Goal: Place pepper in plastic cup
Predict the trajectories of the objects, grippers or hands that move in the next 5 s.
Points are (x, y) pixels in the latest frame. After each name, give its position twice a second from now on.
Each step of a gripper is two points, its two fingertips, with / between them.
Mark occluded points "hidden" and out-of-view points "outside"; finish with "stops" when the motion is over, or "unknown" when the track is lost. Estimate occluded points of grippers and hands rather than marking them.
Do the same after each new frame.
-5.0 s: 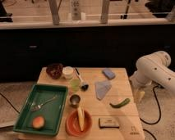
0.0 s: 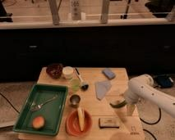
green chili pepper: (121, 104) (121, 104) (121, 105) (121, 105) (121, 105) (121, 106) (121, 106) (121, 107) stops
robot's right gripper: (129, 115)/(121, 98) (129, 116)/(121, 99) (129, 117)/(120, 100) (129, 118)/(120, 101) (130, 118)/(120, 101) (130, 118)/(121, 102) (130, 118)/(121, 103) (131, 118)/(122, 104) (133, 119)/(122, 104) (133, 119)/(123, 105) (134, 120)/(123, 105)

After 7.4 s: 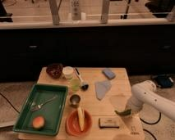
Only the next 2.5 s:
green chili pepper: (124, 112) (124, 111) (123, 109) (122, 107) (121, 105) (120, 103)
robot's right gripper: (133, 118)/(126, 111) (130, 115)/(129, 114) (132, 113)/(131, 112) (134, 107)/(133, 106) (129, 105)/(128, 104) (126, 104)/(125, 103)

